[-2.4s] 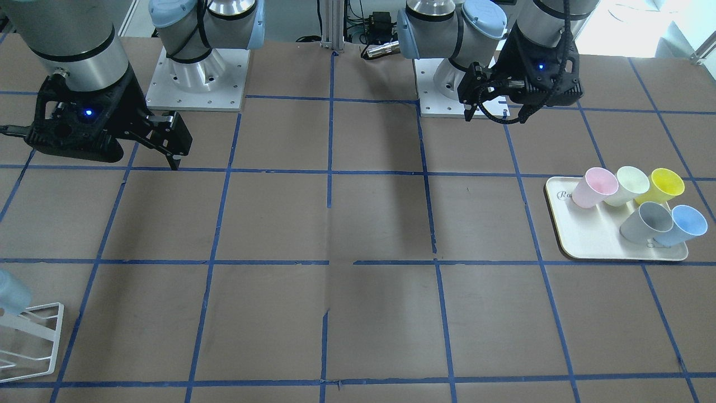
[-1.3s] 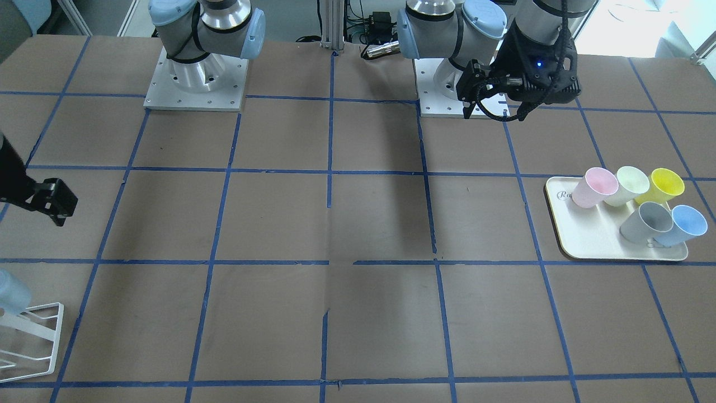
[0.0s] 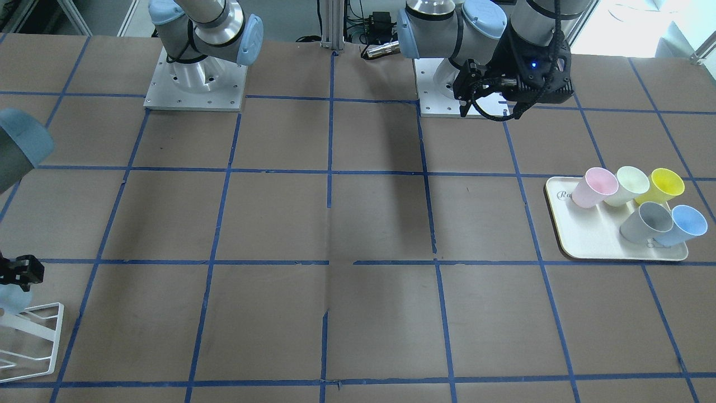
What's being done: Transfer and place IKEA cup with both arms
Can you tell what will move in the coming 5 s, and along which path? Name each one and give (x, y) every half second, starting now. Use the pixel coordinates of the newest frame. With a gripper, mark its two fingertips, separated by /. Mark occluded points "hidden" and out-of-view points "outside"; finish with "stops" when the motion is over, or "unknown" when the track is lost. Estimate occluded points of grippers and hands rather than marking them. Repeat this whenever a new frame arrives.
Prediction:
light blue cup: (8, 293) (8, 293) (8, 293) (8, 293) (8, 293) (8, 293) hidden hidden hidden (76, 223) (154, 196)
robot's left gripper: (512, 116)/(464, 114) (511, 117)/(463, 115) (507, 119)/(459, 117) (459, 125)/(417, 113) (399, 118)/(366, 90) (359, 116)/(346, 78) (345, 117)/(347, 76) (339, 117)/(341, 75) (338, 109)/(340, 64) (333, 103)/(339, 54) (328, 98)/(339, 49)
robot's right gripper: (25, 286)/outside (21, 286)/outside (24, 283)/outside (32, 276)/outside (25, 281)/outside (19, 285)/outside (11, 288)/outside outside outside (108, 199)/(74, 214) (170, 166)/(154, 193)

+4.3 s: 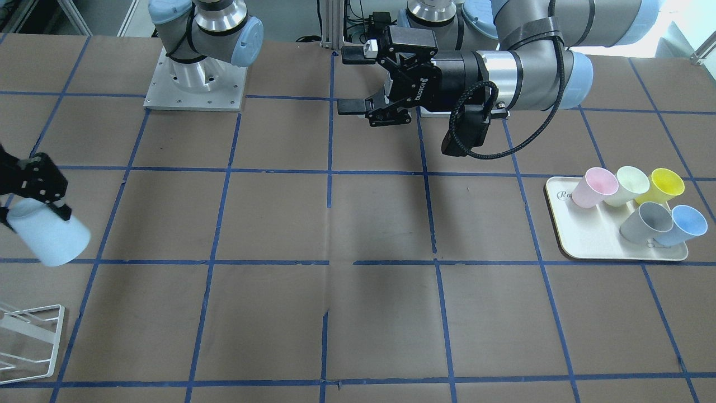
light blue cup: (49, 232) (127, 205) (205, 179) (258, 161) (283, 151) (309, 141) (324, 134) (323, 128) (329, 129) (345, 137) (367, 145)
robot's left gripper: (336, 105)/(341, 57) (328, 98)/(338, 49) (328, 108)/(340, 60) (329, 125)/(343, 77) (329, 129)/(344, 82) (330, 129)/(345, 82) (325, 127)/(339, 80) (302, 114)/(311, 73) (300, 107)/(307, 74) (327, 124)/(338, 91) (334, 121)/(339, 105)
robot's right gripper: (69, 216)/(27, 227) (153, 175)/(132, 199) (209, 152)/(203, 182) (261, 130)/(261, 163) (295, 119)/(293, 151) (305, 118)/(300, 148) (319, 113)/(311, 142) (328, 107)/(321, 138) (323, 100)/(315, 142) (318, 99)/(310, 143) (271, 120)/(263, 162)

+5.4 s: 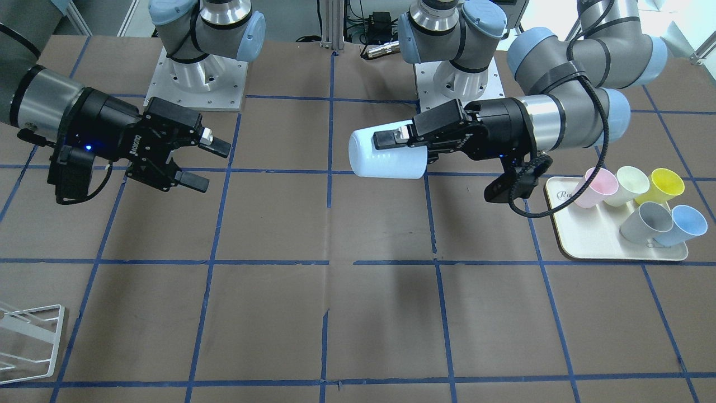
light blue cup: (388, 152) (460, 176) (532, 200) (588, 217) (624, 226) (621, 229) (614, 227) (607, 224) (605, 221) stops
robot's left gripper: (374, 144)/(374, 143) (429, 211)/(429, 211) (499, 224)/(498, 224) (577, 205)/(576, 205) (599, 219)/(598, 219) (603, 226)/(602, 226) (601, 229)/(600, 229) (592, 223)/(590, 223) (601, 221)/(582, 218) (631, 208)/(592, 201) (620, 184)/(575, 177)
robot's right gripper: (228, 154)/(208, 185) (162, 185)/(120, 199) (178, 194)/(124, 198) (180, 196)/(121, 195) (178, 187)/(121, 180) (200, 178)/(144, 173) stops

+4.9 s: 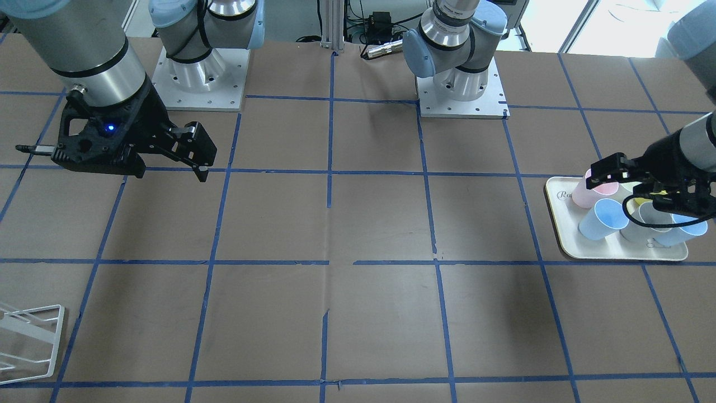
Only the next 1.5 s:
robot's left gripper: (629, 191)/(586, 184) (562, 159)/(513, 153) (502, 133)/(453, 125) (492, 121)/(444, 114)

